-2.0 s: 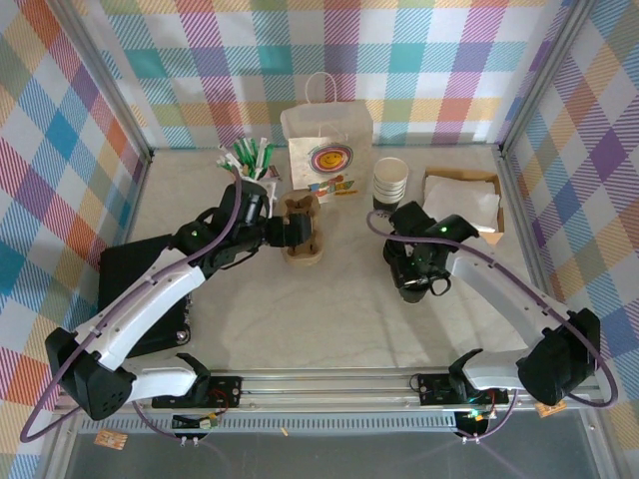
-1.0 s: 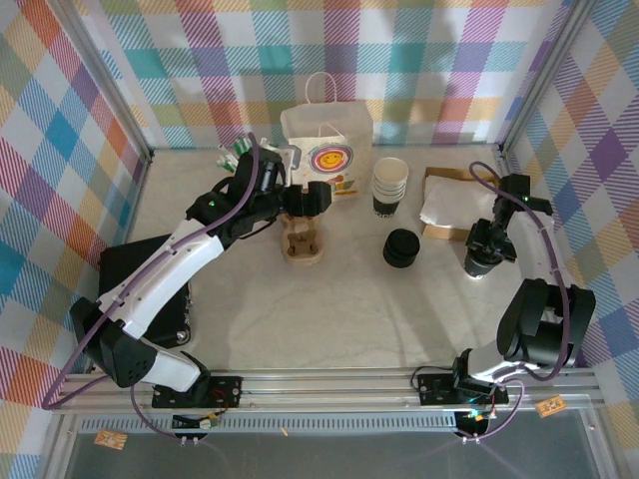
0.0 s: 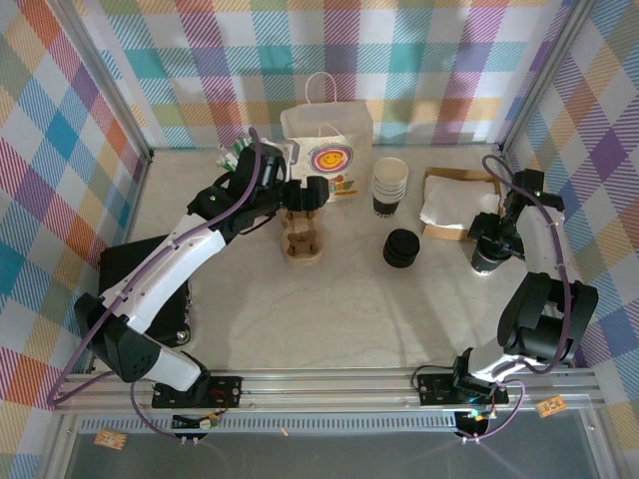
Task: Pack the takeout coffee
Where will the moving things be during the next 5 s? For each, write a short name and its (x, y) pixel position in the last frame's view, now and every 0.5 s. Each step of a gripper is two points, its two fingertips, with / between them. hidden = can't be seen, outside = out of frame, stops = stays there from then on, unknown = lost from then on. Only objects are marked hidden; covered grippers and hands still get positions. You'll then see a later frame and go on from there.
robot's left gripper: (286, 184)/(321, 186) (271, 179)/(308, 179) (244, 187)/(283, 184) (200, 222)/(240, 213) (179, 253)/(219, 243) (191, 259)/(230, 252) (195, 259)/(233, 252) (194, 260)/(233, 253) stops
robot's right gripper: (478, 239)/(513, 253) (486, 223)/(523, 240) (454, 187)/(490, 196) (345, 174)/(372, 171) (291, 208)/(312, 203) (292, 220)/(310, 216) (296, 218)/(312, 216) (293, 220)/(310, 217) (294, 225)/(308, 222) stops

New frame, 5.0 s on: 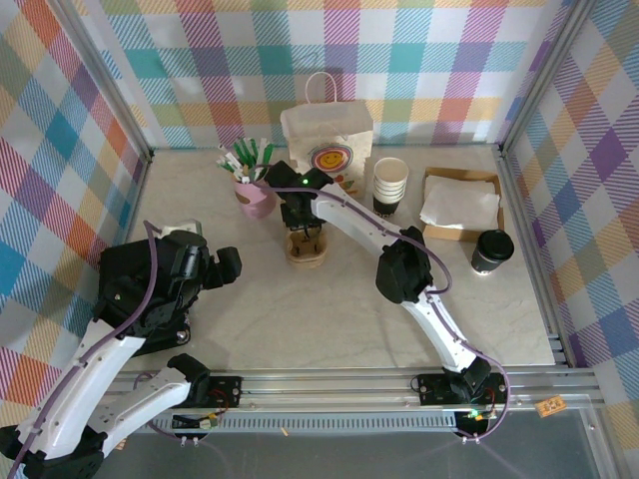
brown pulp cup carrier: (304, 229) (303, 228) (303, 227) (319, 220) (346, 210) (373, 205) (377, 205) (378, 205) (380, 206) stops
robot's left gripper: (192, 264)/(230, 256) (197, 264)/(234, 255) (197, 251)/(235, 243) (190, 196)/(226, 188) (234, 110)/(263, 102) (264, 121)/(283, 109) (268, 124)/(285, 113) (273, 127)/(289, 117) (281, 130)/(294, 122) (284, 128)/(292, 123) (286, 125)/(288, 124)
robot's right gripper: (299, 224)/(308, 222) (296, 225)/(304, 224) (299, 223)/(307, 222) (304, 220)/(312, 219) (343, 203)/(352, 202) (370, 200)/(379, 200) (373, 200)/(382, 200) (373, 200)/(382, 199) (375, 199)/(384, 198) (380, 204)/(389, 203) (380, 204)/(389, 203)

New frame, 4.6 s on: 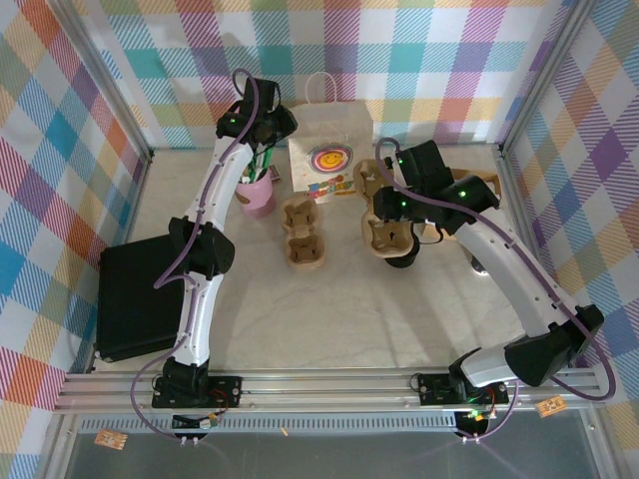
paper bag with smiley print: (327, 149) (328, 146) (329, 144) (321, 131) (319, 116) (314, 112) (294, 153) (270, 205) (247, 256) (245, 270) (248, 276)
brown pulp cup carrier: (383, 208) (383, 207) (383, 207) (385, 206) (385, 202) (396, 208) (392, 212) (383, 215) (374, 218) (374, 223) (379, 223)
robot's left gripper: (285, 128)/(291, 124) (287, 123)/(287, 123) (288, 116)/(288, 116) (284, 99)/(284, 99) (273, 77)/(274, 77) (266, 75)/(266, 74) (226, 94)/(226, 93) (201, 188)/(201, 187) (183, 241)/(183, 241) (194, 260)/(196, 253) (172, 255)/(190, 236)
robot's right gripper: (380, 204)/(389, 203) (380, 204)/(389, 203) (380, 203)/(389, 202) (381, 202)/(390, 201) (381, 197)/(390, 195) (392, 204)/(401, 202) (397, 208)/(406, 208) (385, 215)/(394, 216) (371, 214)/(379, 214) (372, 219)/(380, 219) (376, 220)/(384, 219)

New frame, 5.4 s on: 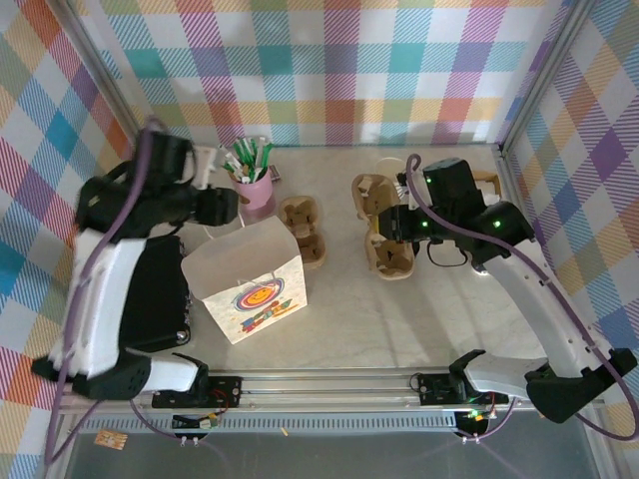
paper bag with smiley print: (247, 276) (247, 276) (247, 275) (247, 274) (248, 274) (254, 274) (285, 272) (319, 281) (342, 278) (363, 273) (368, 282)
brown pulp cup carrier: (383, 226) (384, 227) (385, 228) (385, 230) (384, 231) (387, 229) (391, 208) (401, 203) (402, 204) (402, 206) (379, 229)
robot's left gripper: (209, 201)/(232, 205) (220, 234)/(237, 243) (225, 227)/(241, 235) (225, 229)/(240, 237) (227, 241)/(233, 244) (229, 251)/(229, 251) (254, 256)/(255, 256) (284, 266)/(285, 266) (338, 283)/(338, 283) (330, 270)/(330, 270) (333, 275)/(333, 275)
robot's right gripper: (380, 223)/(389, 222) (383, 223)/(391, 222) (383, 224)/(391, 223) (381, 225)/(389, 225) (380, 226)/(388, 226) (382, 229)/(390, 229) (391, 204)/(399, 204) (399, 198)/(408, 199) (414, 197)/(423, 198) (405, 200)/(412, 202) (378, 218)/(385, 221)

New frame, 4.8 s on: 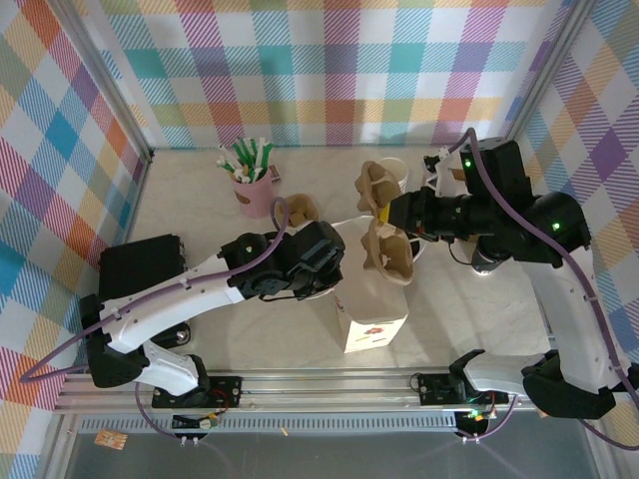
paper bag with smiley print: (367, 281) (368, 282) (368, 283) (372, 284) (374, 285) stops
brown pulp cup carrier: (385, 222) (369, 241) (371, 254) (373, 258) (376, 262) (379, 266) (381, 270) (382, 269) (380, 266) (379, 265) (378, 271)
robot's left gripper: (333, 275)/(333, 275) (328, 278)/(339, 273) (336, 275)/(336, 275) (339, 275)/(339, 275) (342, 275)/(343, 274) (342, 275)/(342, 274) (340, 276)/(340, 276) (343, 275)/(343, 275) stops
robot's right gripper: (386, 216)/(393, 219) (368, 236)/(375, 238) (367, 248)/(374, 249) (363, 254)/(371, 253) (367, 255)/(376, 253) (373, 261)/(382, 258) (374, 268)/(383, 265) (375, 266)/(383, 263) (372, 260)/(381, 258) (372, 257)/(380, 255) (369, 264)/(378, 262)

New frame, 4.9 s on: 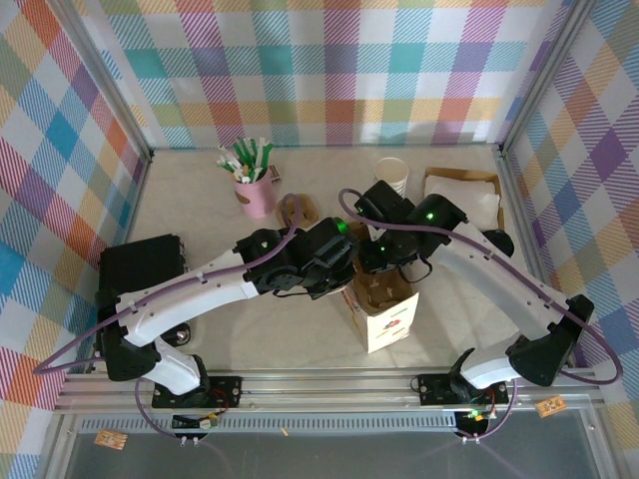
paper bag with smiley print: (376, 284) (378, 287) (379, 289) (376, 289) (374, 289) (373, 289) (370, 289) (366, 289) (363, 288) (360, 287) (358, 287)
brown pulp cup carrier: (378, 269) (378, 275) (378, 280) (374, 283) (373, 285) (371, 287) (367, 288) (363, 288) (360, 288) stops
robot's left gripper: (346, 275)/(346, 275) (345, 274)/(345, 274) (345, 279)/(346, 279) (342, 279)/(342, 279) (340, 281)/(340, 281) (336, 283)/(336, 282) (332, 284)/(332, 284) (327, 285)/(327, 284) (319, 285)/(320, 285) (318, 285)/(318, 285) (309, 287)/(309, 287)
robot's right gripper: (368, 263)/(377, 260) (370, 270)/(379, 267) (371, 282)/(379, 279) (367, 285)/(375, 282) (367, 294)/(375, 291) (363, 302)/(371, 299) (361, 307)/(369, 304) (357, 306)/(365, 303) (354, 307)/(361, 304) (351, 307)/(358, 304) (344, 307)/(358, 302)

